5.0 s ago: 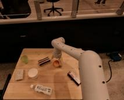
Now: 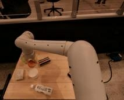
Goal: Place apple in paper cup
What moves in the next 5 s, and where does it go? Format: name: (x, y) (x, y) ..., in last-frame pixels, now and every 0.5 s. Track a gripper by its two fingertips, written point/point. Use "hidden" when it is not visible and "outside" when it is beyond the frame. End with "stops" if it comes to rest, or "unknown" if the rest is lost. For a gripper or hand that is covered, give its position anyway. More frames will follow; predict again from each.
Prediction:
red apple: (32, 64) (31, 64) (31, 65) (30, 65) (30, 66) (30, 66) (29, 67) (29, 67) (29, 68) (28, 68) (28, 68)
robot's right gripper: (31, 63)/(28, 63) (30, 65)/(26, 65) (29, 66)/(25, 67) (30, 67)/(24, 68) (30, 68)/(24, 69) (29, 68)/(24, 69) (30, 68)/(23, 70) (30, 68)/(22, 70) (30, 68)/(22, 70) (29, 68)/(22, 70) (28, 68)/(21, 70)

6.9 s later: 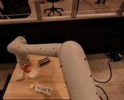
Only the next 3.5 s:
red apple: (28, 68) (30, 68) (31, 68) (32, 71) (33, 73) stops
robot's right gripper: (28, 67)/(22, 70) (29, 68)/(27, 68) (33, 66)/(23, 70) (35, 65)/(20, 71) (35, 66)/(20, 72) stops

